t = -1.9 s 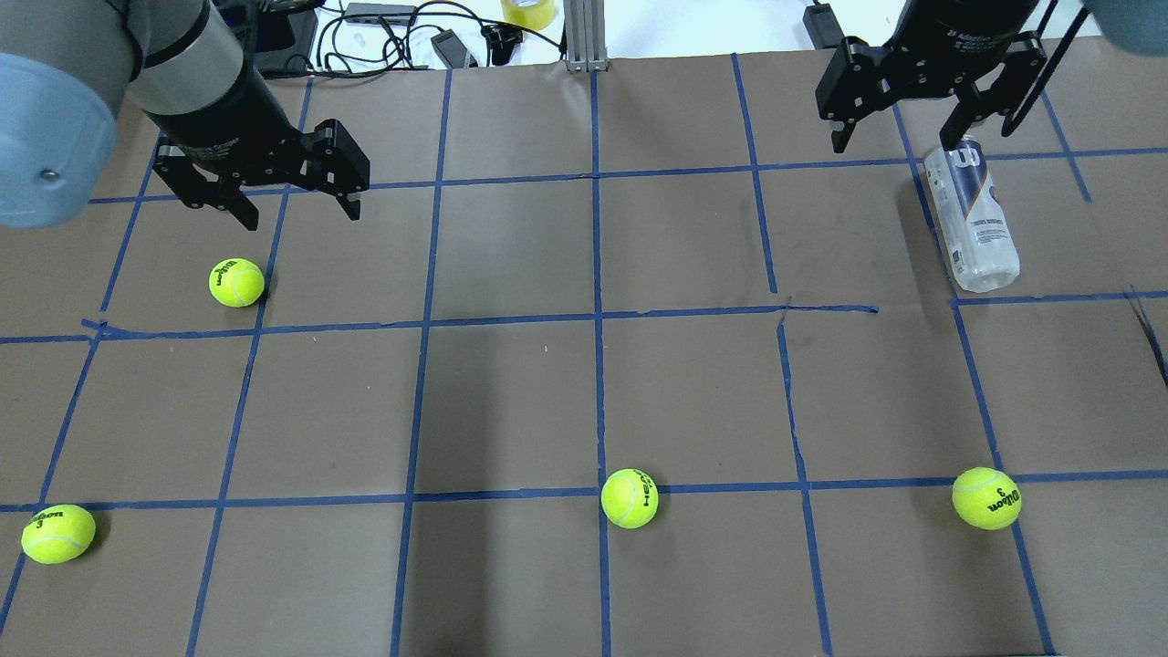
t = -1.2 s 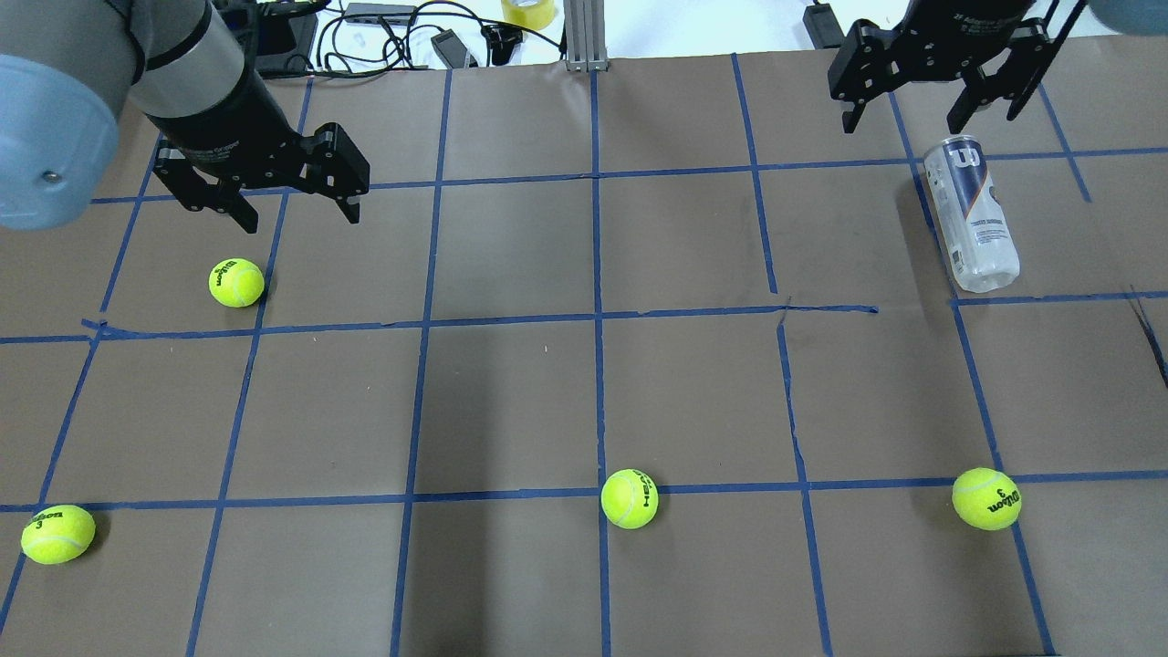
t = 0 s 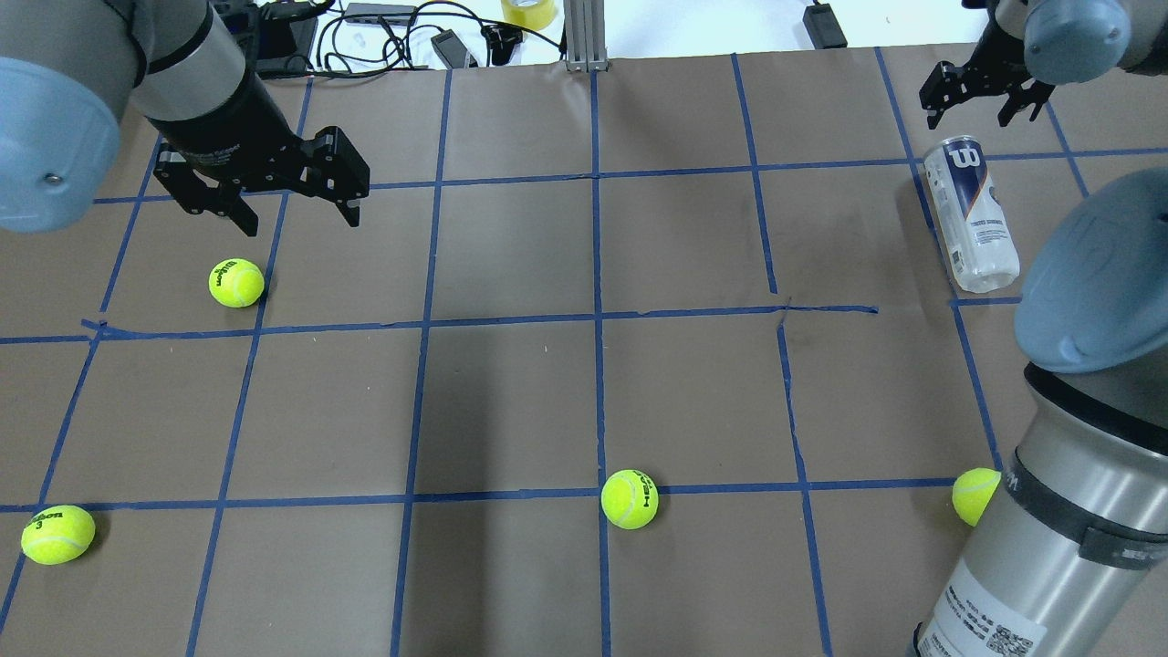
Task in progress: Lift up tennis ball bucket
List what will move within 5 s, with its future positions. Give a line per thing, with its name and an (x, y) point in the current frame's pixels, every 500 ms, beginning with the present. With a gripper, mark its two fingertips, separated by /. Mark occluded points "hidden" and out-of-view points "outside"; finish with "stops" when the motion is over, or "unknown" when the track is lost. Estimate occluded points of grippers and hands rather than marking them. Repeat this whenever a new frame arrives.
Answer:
clear tennis ball can with white and blue label: (969, 214) (969, 214) (969, 214) (968, 199) (882, 200) (754, 210) (641, 224) (599, 256) (581, 276) (571, 288) (568, 290)
robot's left gripper: (259, 229)/(352, 219) (262, 236)/(354, 226) (261, 235)/(353, 225) (260, 233)/(352, 224) (254, 229)/(347, 218) (218, 224)/(312, 210) (154, 210)/(251, 201) (95, 204)/(195, 192) (80, 208)/(181, 195) (90, 209)/(189, 195) (101, 209)/(197, 195)
robot's right gripper: (936, 121)/(1002, 119) (926, 150)/(988, 147) (922, 164)/(983, 160) (926, 155)/(978, 152) (849, 105)/(903, 94) (677, 157)/(720, 126) (545, 233)/(558, 182) (517, 290)/(515, 239) (502, 309)/(501, 258) (496, 310)/(500, 252) (519, 258)/(531, 193)

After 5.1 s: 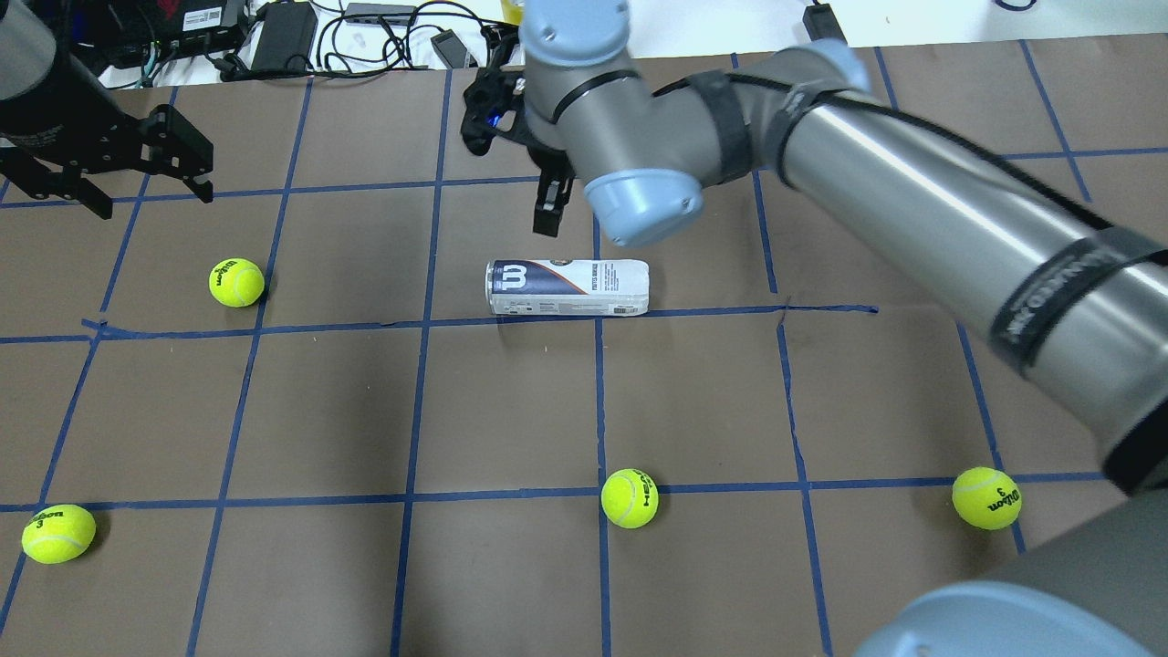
clear tennis ball can with white and blue label: (568, 288) (568, 270) (568, 263) (568, 257) (568, 256) (568, 258) (568, 250) (568, 252) (559, 244) (510, 202) (476, 177)
robot's left gripper: (111, 210)/(205, 195) (205, 212)/(281, 185) (339, 227)/(395, 195) (404, 212)/(452, 181) (438, 208)/(482, 175) (480, 225)/(524, 189) (487, 241)/(530, 206) (505, 239)/(532, 216) (514, 208)/(521, 200) (468, 117)/(472, 113) (474, 111)/(478, 110)
robot's right gripper: (545, 229)/(562, 164) (666, 166)/(705, 103) (750, 153)/(826, 108) (830, 135)/(925, 119) (855, 170)/(958, 165) (851, 150)/(960, 156) (810, 150)/(918, 157) (816, 155)/(922, 158) (834, 149)/(941, 154) (840, 136)/(950, 142) (844, 131)/(955, 138)

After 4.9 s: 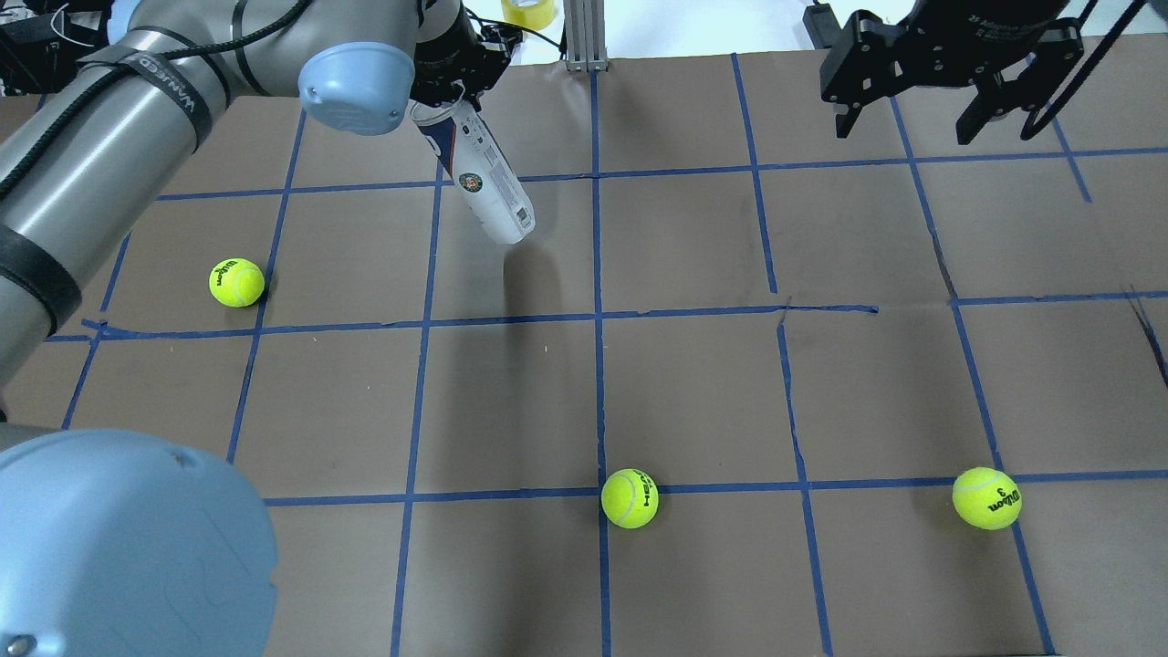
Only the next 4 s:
robot's left gripper: (468, 106)/(472, 105) (488, 128)/(492, 128) (494, 123)/(500, 123) (473, 128)/(530, 129) (396, 96)/(478, 97) (259, 97)/(347, 84) (174, 147)/(269, 143) (168, 173)/(265, 169) (196, 181)/(290, 170)

